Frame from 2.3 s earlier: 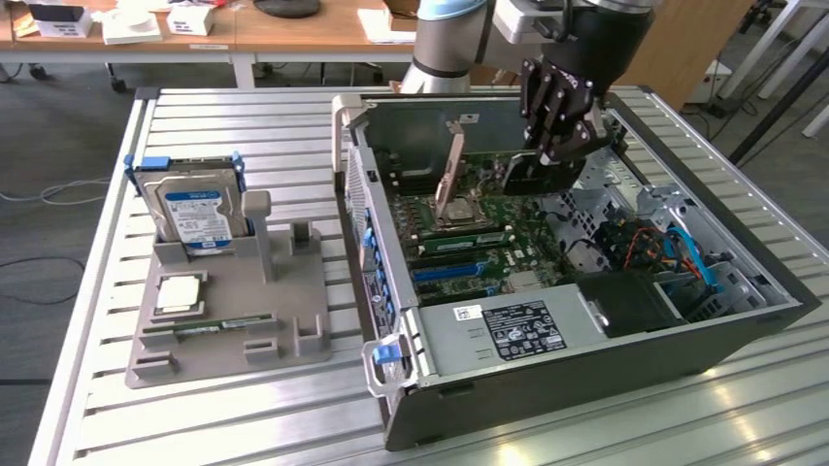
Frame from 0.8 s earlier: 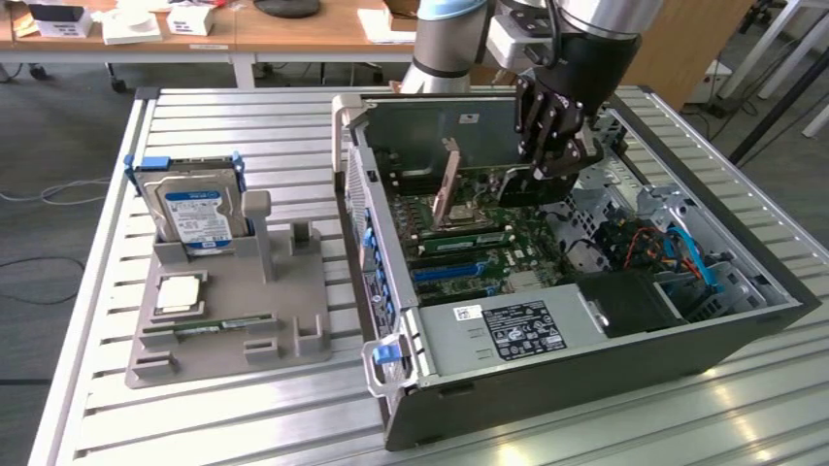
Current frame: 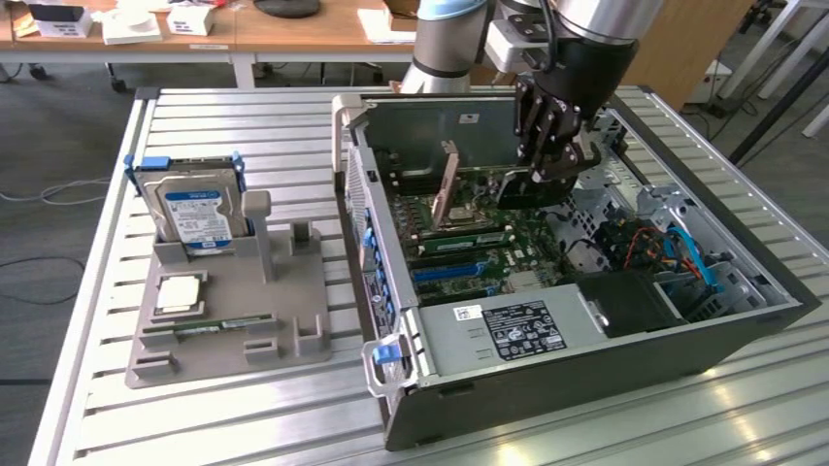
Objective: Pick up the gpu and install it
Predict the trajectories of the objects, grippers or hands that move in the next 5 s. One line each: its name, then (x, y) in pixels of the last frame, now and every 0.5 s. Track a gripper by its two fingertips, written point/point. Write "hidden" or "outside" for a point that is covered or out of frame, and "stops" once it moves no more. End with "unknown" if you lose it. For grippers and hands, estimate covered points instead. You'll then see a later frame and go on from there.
graphics card with metal bracket: (501, 188) (500, 189) (499, 190) (498, 192) (497, 195) (495, 199) (493, 203) (492, 207) stops
gripper: (521, 181)/(527, 192) (519, 180)/(525, 191) (518, 183)/(524, 193) (517, 184)/(523, 195) (516, 187)/(522, 197) (514, 192)/(520, 203) (512, 196)/(518, 206) (511, 199)/(516, 210) (511, 200)/(516, 210) stops

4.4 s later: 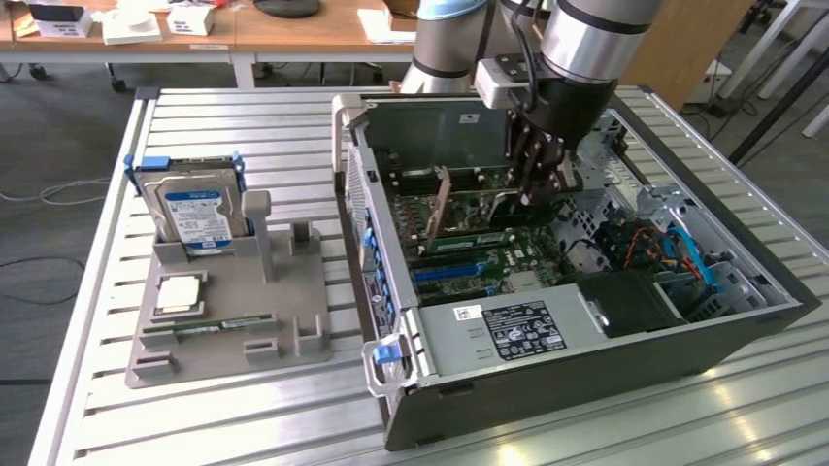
graphics card with metal bracket: (492, 208) (491, 212) (489, 214) (487, 216) (485, 217) (484, 218) (484, 219) (483, 222) stops
gripper: (511, 202)/(517, 212) (510, 205)/(515, 216) (509, 208)/(514, 219) (507, 208)/(512, 219) (504, 210)/(510, 221) (503, 212)/(508, 223) (503, 213)/(508, 224) (501, 217)/(506, 227) stops

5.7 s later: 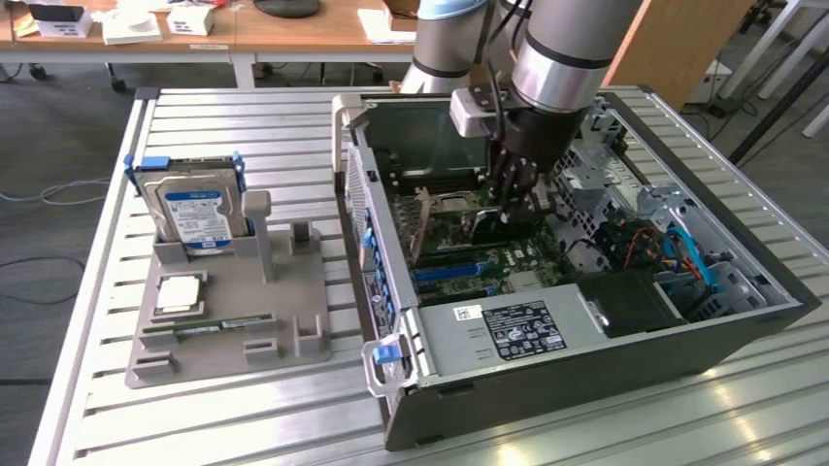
gripper: (493, 218)/(498, 229) (491, 221)/(497, 232) (491, 222)/(496, 232) (488, 223)/(493, 233) (488, 223)/(493, 234) (486, 224)/(491, 235) (483, 225)/(487, 235) (481, 227)/(486, 238) stops

